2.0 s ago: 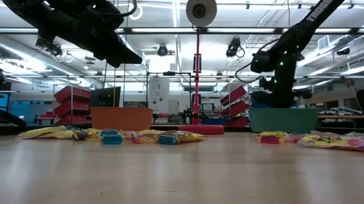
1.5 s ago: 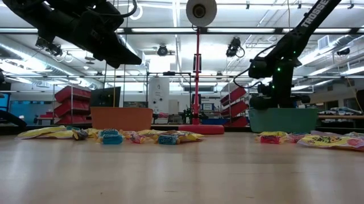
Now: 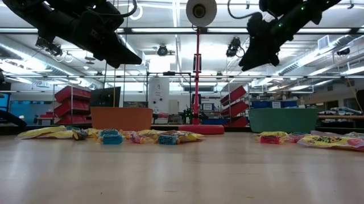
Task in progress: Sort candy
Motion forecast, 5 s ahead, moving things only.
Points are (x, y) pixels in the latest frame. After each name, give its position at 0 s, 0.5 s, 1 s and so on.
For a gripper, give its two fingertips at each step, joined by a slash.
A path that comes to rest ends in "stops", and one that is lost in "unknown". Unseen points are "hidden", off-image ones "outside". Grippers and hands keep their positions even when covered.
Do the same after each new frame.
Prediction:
red wrapped candy: (270, 139) (270, 139) (270, 139) (270, 139) (270, 138) (269, 138) (266, 137) (259, 127) (254, 102) (258, 77) (258, 69)
robot's right gripper: (239, 66)/(242, 69) (247, 51)/(244, 56) (257, 83)/(253, 86) (277, 132)/(271, 130) (280, 144)/(274, 141) (280, 144)/(275, 142) (278, 143)/(276, 142) (267, 133)/(266, 132) (261, 105)/(261, 105) (266, 77)/(266, 77) (261, 70)/(262, 70)

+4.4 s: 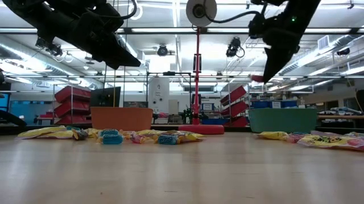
red wrapped candy: (258, 78) (258, 71) (262, 74) hidden hidden hidden hidden hidden hidden hidden hidden
robot's right gripper: (265, 81)/(266, 81) (263, 70)/(264, 70) (265, 75)/(266, 75) (269, 95)/(270, 95) (270, 109)/(270, 109) (269, 110)/(270, 110) (268, 110)/(271, 110) (263, 106)/(267, 105) (244, 88)/(246, 88) (274, 103)/(273, 105) (298, 123)/(301, 123)

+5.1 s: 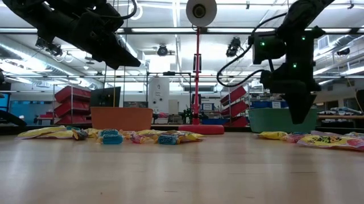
teal wrapped candy: (298, 135) (298, 135) (298, 135) hidden hidden hidden hidden (282, 109) (260, 88) (265, 86) (268, 87)
robot's right gripper: (297, 124)/(300, 123) (293, 126)/(297, 125) (292, 126)/(296, 125) (298, 132)/(302, 131) (302, 139)/(306, 137) (303, 138)/(305, 138) (301, 134)/(303, 134) (284, 111)/(285, 110) (254, 85)/(256, 85) (265, 87)/(267, 87) (266, 88)/(268, 87)

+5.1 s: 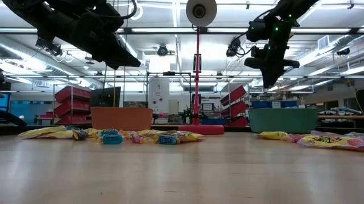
teal wrapped candy: (268, 87) (266, 87) (263, 100) hidden hidden hidden hidden hidden hidden hidden hidden
robot's left gripper: (139, 64)/(139, 64) (139, 64)/(139, 64) (139, 64)/(139, 64) (139, 65)/(139, 64) (139, 65)/(138, 65) (139, 65)/(138, 64) (139, 65)/(138, 64) (139, 65)/(138, 65) (139, 65)/(138, 65) (138, 65)/(138, 64) (110, 62)/(109, 61)
robot's right gripper: (265, 87)/(268, 87) (264, 87)/(266, 87) (261, 101)/(263, 101) (258, 112)/(261, 112) (257, 113)/(261, 113) (257, 113)/(260, 113) (262, 114)/(265, 114) (261, 115)/(264, 114) (263, 119)/(267, 119) (261, 117)/(268, 117) (240, 80)/(245, 81)

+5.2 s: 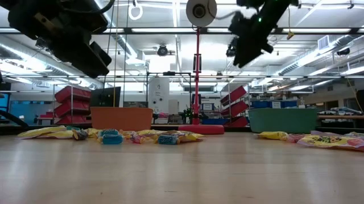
blue wrapped candy: (109, 134) (109, 134) (109, 134) (109, 134) (111, 134) (129, 100) (147, 60) (157, 34) (159, 26) (160, 24) (160, 23)
robot's left gripper: (107, 72)/(105, 71) (104, 96)/(103, 96) (101, 121)/(97, 120) (105, 133)/(100, 134) (103, 139)/(101, 139) (108, 125)/(108, 125) (144, 58)/(144, 58) (151, 43)/(151, 43) (154, 35)/(154, 35) (155, 33)/(155, 33) (156, 31)/(156, 31)
robot's right gripper: (234, 65)/(238, 66) (229, 52)/(232, 55) (228, 55)/(231, 59) (225, 55)/(228, 61) (225, 55)/(228, 60) (222, 49)/(224, 54) (194, 37)/(194, 43) (171, 26)/(173, 34) (168, 21)/(170, 30) (167, 14)/(168, 24) (167, 18)/(168, 23)

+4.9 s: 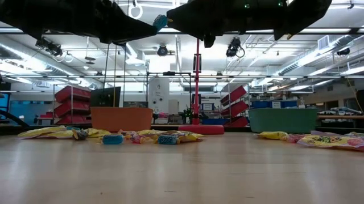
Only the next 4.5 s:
blue wrapped candy: (160, 23) (160, 23) (160, 23) (178, 35) (224, 55) (256, 79) (272, 103) hidden hidden hidden
robot's left gripper: (156, 31)/(156, 31) (156, 32)/(156, 32) (156, 35)/(156, 34) (153, 48)/(153, 46) (153, 48)/(153, 46) (153, 48)/(153, 46) (153, 48)/(153, 46) (153, 48)/(153, 46) (153, 48)/(153, 46) (149, 60)/(149, 58)
robot's right gripper: (167, 16)/(168, 23) (167, 19)/(167, 19) (167, 18)/(167, 18) (177, 22)/(177, 22) (232, 48)/(232, 48) (264, 72)/(264, 72) (274, 100)/(274, 100) (278, 116)/(278, 116) (275, 116)/(278, 115) (270, 96)/(274, 96)

